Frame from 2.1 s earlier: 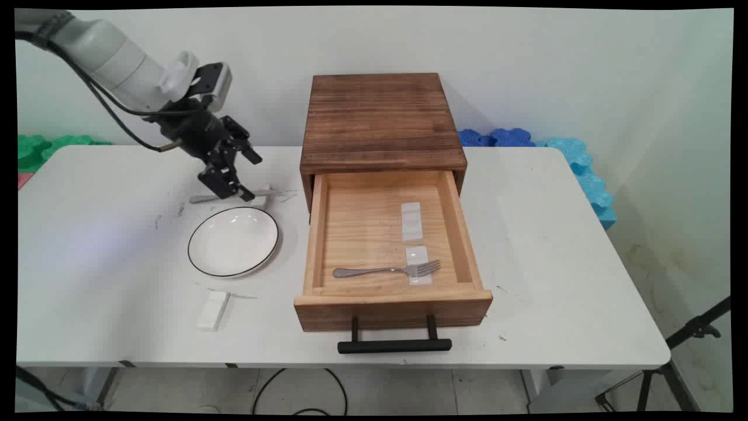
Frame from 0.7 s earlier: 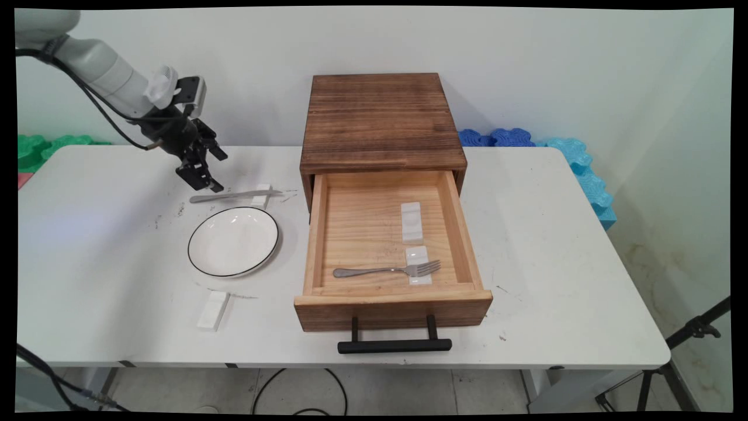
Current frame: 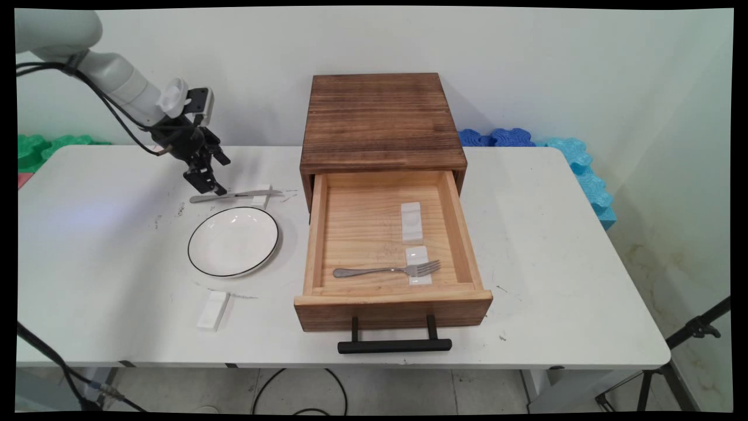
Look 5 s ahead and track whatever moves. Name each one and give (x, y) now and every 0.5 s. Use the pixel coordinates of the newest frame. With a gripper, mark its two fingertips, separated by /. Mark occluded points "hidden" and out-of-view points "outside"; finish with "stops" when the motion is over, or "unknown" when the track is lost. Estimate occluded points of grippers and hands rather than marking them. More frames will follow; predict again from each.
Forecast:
silver table knife: (236, 195) (236, 195) (236, 195) (236, 194) (237, 191) (235, 191) (230, 186) (221, 177) (207, 166) (201, 161) (211, 161)
black robot gripper: (223, 193)/(228, 163) (229, 196)/(233, 167) (234, 200)/(238, 171) (238, 200)/(242, 179) (241, 196)/(243, 189) (239, 195)/(241, 189) (234, 189)/(236, 184) (224, 181)/(227, 175) (211, 171)/(214, 164) (204, 167)/(208, 160) (215, 167)/(218, 159)

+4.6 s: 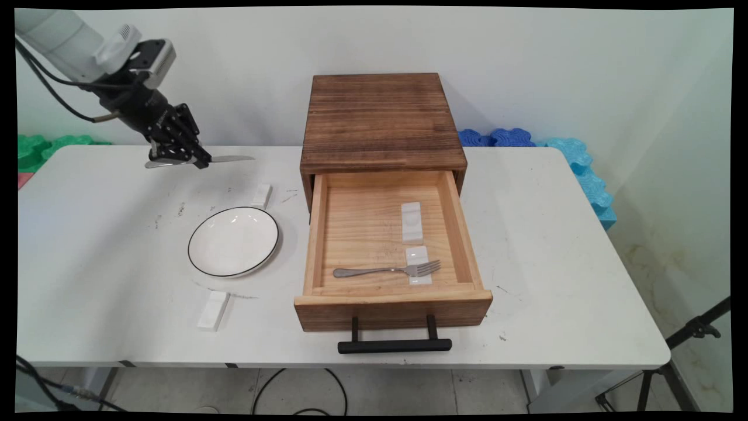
silver table knife: (200, 160) (214, 161) (253, 163) (294, 164) (335, 166) (359, 170) (377, 177) (390, 186) (393, 193) (395, 200) (394, 204)
black robot gripper: (203, 166)/(207, 159) (218, 167)/(221, 159) (256, 169)/(260, 161) (297, 170)/(300, 162) (338, 172)/(340, 164) (362, 176)/(364, 167) (381, 183)/(382, 175) (394, 191)/(395, 183) (398, 199)/(399, 191) (399, 205)/(400, 197) (397, 209)/(398, 200)

